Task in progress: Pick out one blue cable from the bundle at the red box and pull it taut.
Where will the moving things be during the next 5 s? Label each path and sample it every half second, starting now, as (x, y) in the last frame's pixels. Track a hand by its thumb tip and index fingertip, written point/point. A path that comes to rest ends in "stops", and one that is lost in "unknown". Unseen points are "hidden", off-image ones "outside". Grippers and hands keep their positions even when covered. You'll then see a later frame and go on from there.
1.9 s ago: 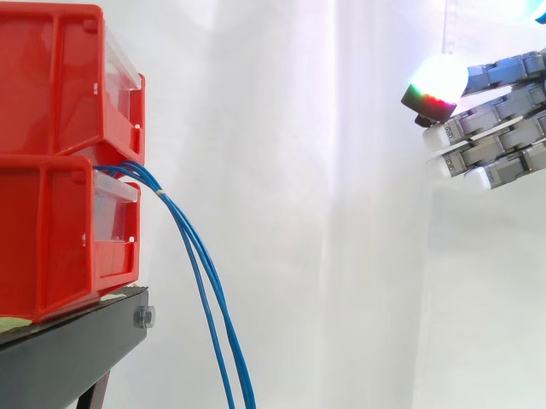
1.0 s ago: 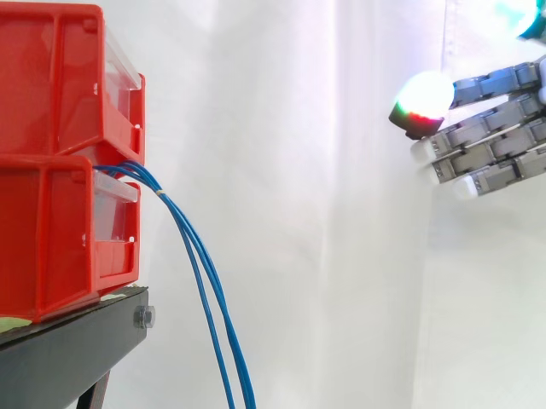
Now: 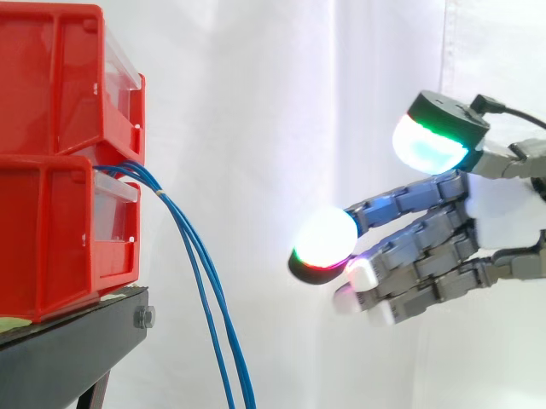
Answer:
blue cable: (207, 262) (207, 262) (207, 262) (207, 262) (207, 262) (212, 258) (219, 253) (245, 242) (270, 231) (275, 234) (275, 234)
blue cable: (210, 262) (210, 262) (210, 262) (210, 262) (211, 262) (216, 258) (222, 253) (248, 242) (273, 231) (278, 234) (277, 234)
blue cable: (195, 267) (195, 267) (195, 267) (195, 267) (195, 267) (201, 263) (209, 258) (235, 247) (261, 235) (268, 235) (269, 234)
five-fingered robot hand: (420, 151)/(328, 234) (392, 125)/(284, 257) (345, 171)/(214, 279) (313, 192)/(175, 286) (298, 198)/(157, 294) (291, 188)/(156, 280) (287, 173)/(160, 260) (274, 156)/(176, 230) (266, 135)/(194, 207) (260, 154)/(208, 209) (258, 151)/(217, 212)

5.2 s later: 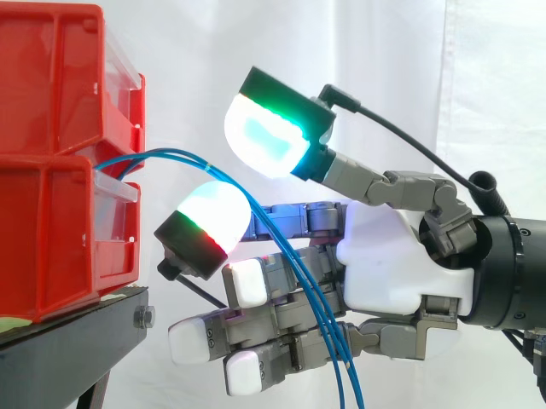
blue cable: (274, 233) (274, 236) (269, 236) (271, 234) (287, 222) (311, 210) (331, 197) (331, 187) (330, 177) (336, 180) (337, 181)
blue cable: (276, 233) (276, 236) (272, 235) (274, 234) (290, 222) (312, 208) (329, 194) (329, 182) (329, 170) stops
blue cable: (269, 233) (269, 235) (264, 236) (266, 234) (284, 222) (306, 207) (323, 193) (324, 182) (324, 172) (328, 175) (327, 178)
five-fingered robot hand: (258, 141)/(219, 211) (255, 170)/(214, 214) (253, 161)/(209, 213) (255, 173)/(210, 212) (270, 163)/(223, 200) (291, 152)/(246, 188) (309, 142)/(265, 176) (312, 135)/(267, 167) (315, 127)/(268, 157) (315, 125)/(270, 158) (320, 133)/(272, 159)

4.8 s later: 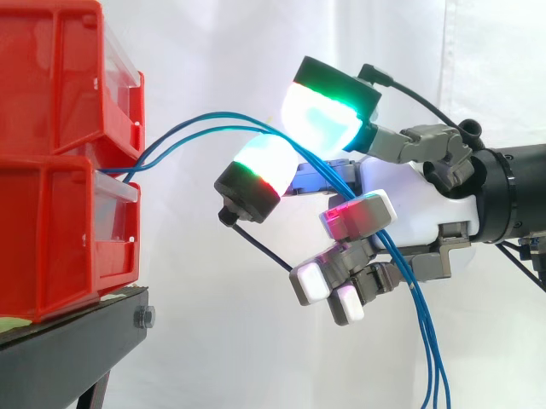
blue cable: (340, 183) (333, 178) (333, 178) (335, 179) (335, 175) (340, 172) (334, 176) (334, 177) (336, 177) (340, 179) (384, 170)
blue cable: (336, 176) (325, 168) (323, 165) (324, 165) (323, 180) (325, 171) (322, 162) (322, 162) (323, 163) (328, 165) (367, 146)
blue cable: (331, 179) (322, 177) (320, 178) (321, 177) (316, 182) (317, 179) (315, 175) (316, 173) (317, 173) (321, 174) (361, 163)
five-fingered robot hand: (314, 124)/(270, 160) (328, 146)/(274, 158) (332, 132)/(272, 160) (316, 119)/(268, 163) (328, 152)/(271, 155) (344, 145)/(273, 151) (314, 116)/(264, 155) (303, 114)/(263, 156) (300, 119)/(263, 155) (301, 124)/(265, 157) (359, 123)/(323, 158)

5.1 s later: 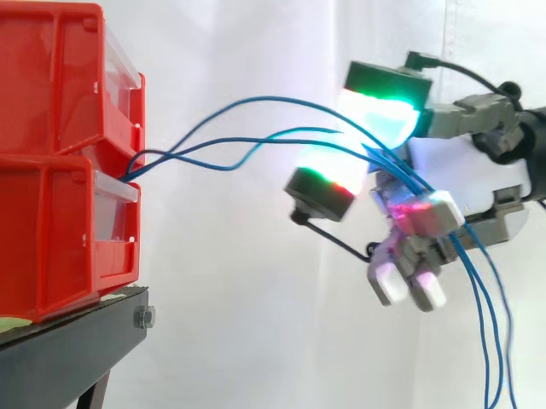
blue cable: (395, 168) (358, 160) (343, 150) (338, 153) (338, 154) (341, 159) (344, 164) stops
blue cable: (376, 141) (298, 197) (270, 217) (261, 219) (262, 224) stops
blue cable: (370, 160) (289, 191) (263, 211) (254, 214) stops
five-fingered robot hand: (374, 122)/(337, 158) (372, 140)/(333, 172) (363, 135)/(322, 165) (366, 146)/(321, 172) (367, 148)/(320, 174) (368, 150)/(320, 175) (368, 151)/(321, 175) stops

